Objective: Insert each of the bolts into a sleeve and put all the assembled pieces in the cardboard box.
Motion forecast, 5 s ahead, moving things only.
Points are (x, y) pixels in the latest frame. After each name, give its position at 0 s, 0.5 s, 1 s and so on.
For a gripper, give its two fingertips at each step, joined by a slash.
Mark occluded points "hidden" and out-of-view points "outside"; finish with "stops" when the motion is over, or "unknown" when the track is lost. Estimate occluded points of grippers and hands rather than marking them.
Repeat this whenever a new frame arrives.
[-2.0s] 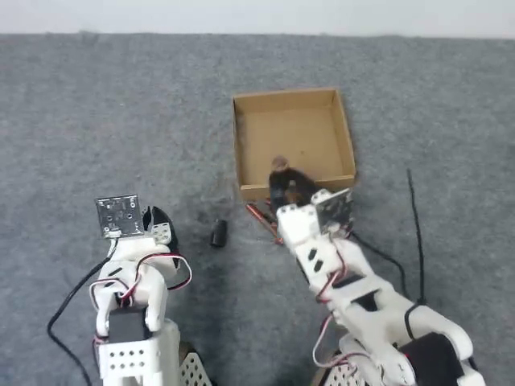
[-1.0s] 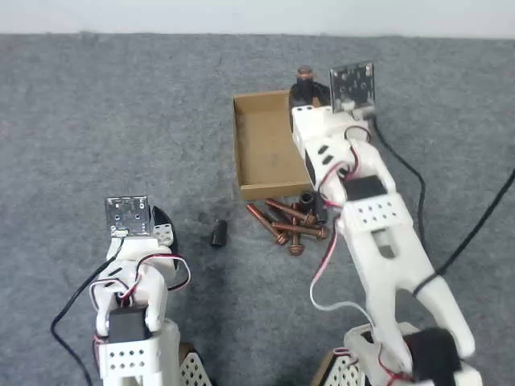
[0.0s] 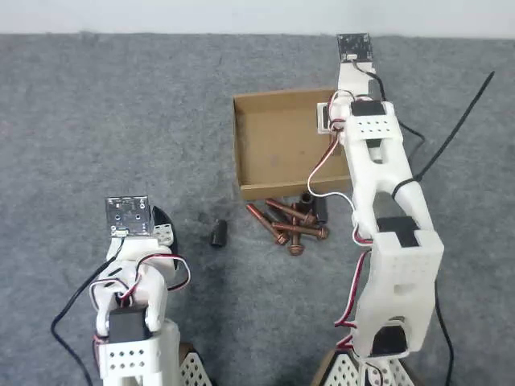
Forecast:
right gripper: (334, 125)/(349, 123) (333, 139)/(351, 137) (334, 152)/(354, 149) (342, 155)/(363, 153) (350, 159)/(372, 158) (332, 171)/(355, 168) (308, 185)/(330, 179) (269, 202)/(291, 195) (245, 218)/(266, 213) (229, 227)/(251, 226) (217, 226)/(239, 228)

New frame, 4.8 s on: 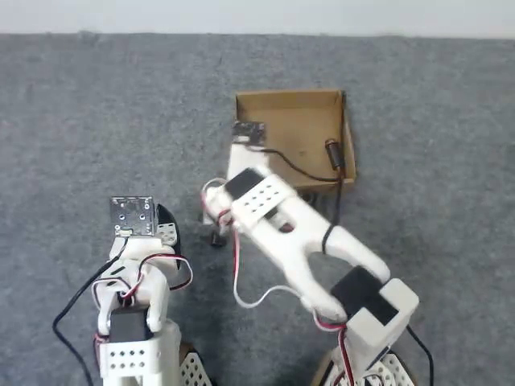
black sleeve: (219, 233) hidden hidden hidden hidden hidden (236, 239) hidden hidden hidden hidden
left gripper: (153, 205)/(159, 204) (152, 204)/(170, 200) (148, 203)/(171, 199) (144, 201)/(167, 197) (139, 199)/(163, 195) (139, 199)/(163, 195) (139, 199)/(163, 195) (139, 199)/(163, 195) (139, 199)/(163, 195) (139, 199)/(163, 195) (141, 203)/(165, 199)
right gripper: (220, 224)/(242, 227) (212, 229)/(235, 230) (212, 229)/(234, 230) (210, 232)/(231, 232) (209, 235)/(229, 234) (215, 236)/(231, 235) (229, 238)/(244, 236) (276, 210)/(292, 207) (349, 213)/(365, 215) (402, 247)/(417, 253) (426, 268)/(440, 277)

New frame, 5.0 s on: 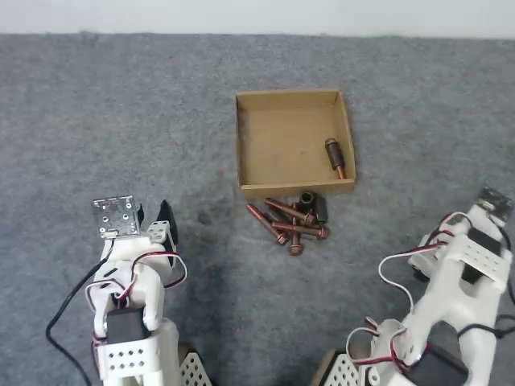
left gripper: (141, 203)/(165, 199) (163, 202)/(190, 203) (165, 178)/(195, 182) (218, 191)/(241, 203) (272, 204)/(286, 224) (295, 215)/(301, 239) (300, 219)/(304, 240) (303, 214)/(307, 236) (303, 212)/(306, 233) (303, 210)/(306, 230) (302, 208)/(305, 227)

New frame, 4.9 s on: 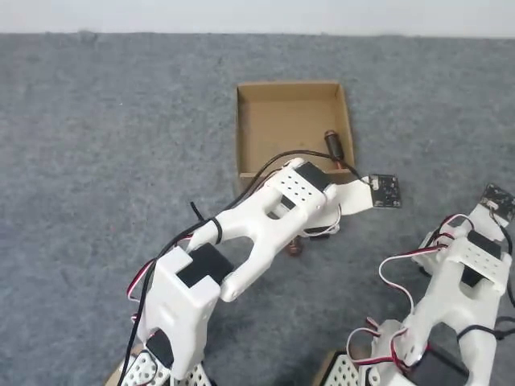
left gripper: (303, 209)/(306, 228) (298, 203)/(301, 220) (297, 200)/(300, 213) (300, 204)/(304, 214) (305, 211)/(308, 220) (300, 213)/(304, 221) (281, 207)/(287, 214) (249, 207)/(258, 211) (217, 213)/(226, 214) (211, 216)/(220, 216) (210, 216)/(219, 216)

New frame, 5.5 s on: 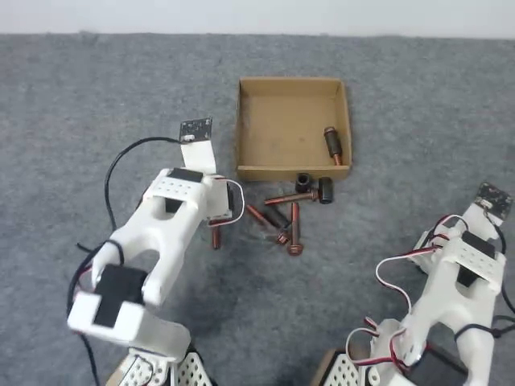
black sleeve: hidden hidden hidden hidden (409, 138) (360, 119) (273, 147) (251, 195) (247, 205) stops
copper bolt: (215, 223) (216, 222) (216, 222) (209, 220) (209, 220) (206, 220) (203, 221) (203, 221) (197, 196) (197, 156) (212, 140)
left gripper: (210, 216)/(219, 216) (211, 215)/(220, 215) (211, 215)/(220, 215) (204, 213)/(213, 212) (204, 213)/(213, 212) (202, 212)/(211, 212) (199, 212)/(208, 213) (199, 212)/(208, 213) (193, 187)/(202, 187) (192, 147)/(202, 147) (207, 132)/(218, 133)
right gripper: (428, 262)/(442, 271) (428, 262)/(442, 271) (428, 262)/(442, 271) (423, 212)/(438, 217) (400, 142)/(417, 142) (353, 122)/(369, 120) (266, 152)/(281, 146) (246, 202)/(260, 195) (242, 212)/(256, 204) stops

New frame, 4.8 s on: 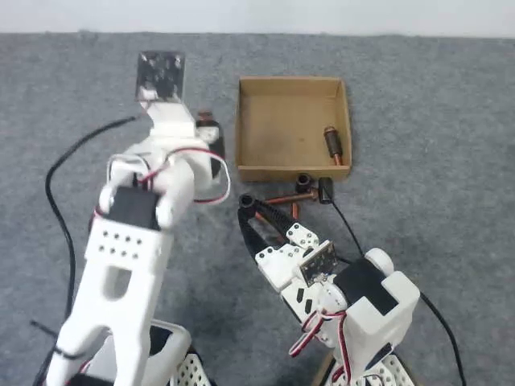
copper bolt: (205, 133) (223, 150) (241, 167) (249, 174) (246, 172) (238, 169) (240, 174) (242, 179) (243, 183) (244, 188) (245, 193)
left gripper: (200, 125)/(211, 125) (217, 143)/(229, 145) (234, 162)/(246, 165) (243, 169)/(255, 172) (240, 167)/(252, 170) (231, 164)/(243, 167) (233, 169)/(245, 172) (235, 174)/(247, 177) (236, 179)/(248, 182) (238, 183)/(250, 187) (239, 188)/(251, 191)

